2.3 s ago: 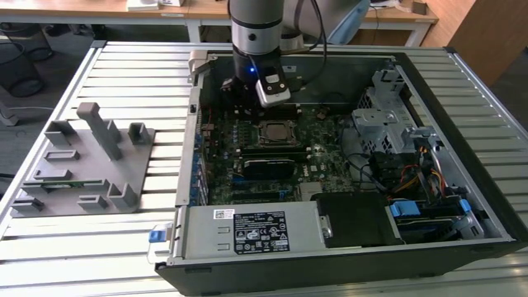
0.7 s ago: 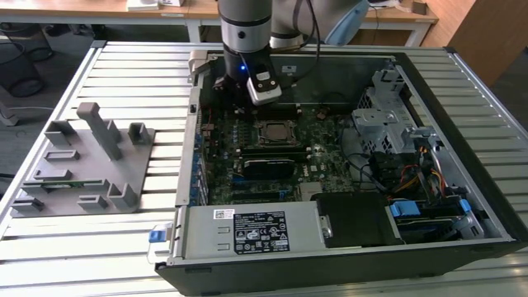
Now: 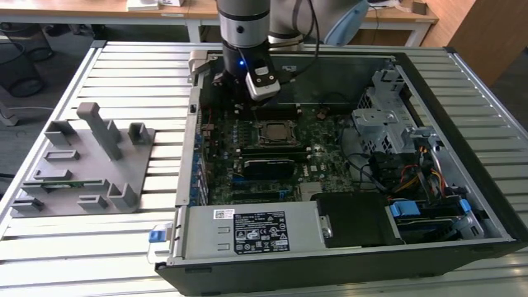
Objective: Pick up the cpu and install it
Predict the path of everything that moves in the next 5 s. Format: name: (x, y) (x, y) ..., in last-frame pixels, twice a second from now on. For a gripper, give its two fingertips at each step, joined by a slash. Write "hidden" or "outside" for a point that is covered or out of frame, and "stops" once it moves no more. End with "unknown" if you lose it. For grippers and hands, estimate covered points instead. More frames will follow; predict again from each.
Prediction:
metal CPU socket lever: (252, 113) (252, 113) (252, 113) (252, 113) (252, 113) (252, 113) (252, 113) (254, 113) (256, 112) (257, 112) (272, 115)
gripper: (247, 121)/(246, 121) (246, 119)/(245, 119) (244, 116)/(244, 116) (242, 115)/(242, 115) (242, 112)/(242, 112) (242, 110)/(242, 110) (242, 110)/(242, 110) (245, 110)/(244, 109) (248, 109)/(248, 109) (252, 109)/(252, 109) (252, 110)/(252, 110)

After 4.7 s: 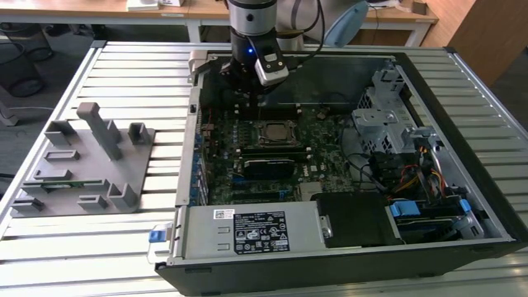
metal CPU socket lever: (258, 111) (272, 115) stops
gripper: (252, 110)/(252, 110) (252, 110)/(252, 110) (254, 109)/(253, 109) (254, 110)/(254, 110) (258, 112)/(258, 112) (263, 112)/(263, 112) (264, 113)/(264, 113) (265, 115)/(264, 115) (265, 117)/(265, 117) (268, 118)/(267, 118) (270, 118)/(269, 118)

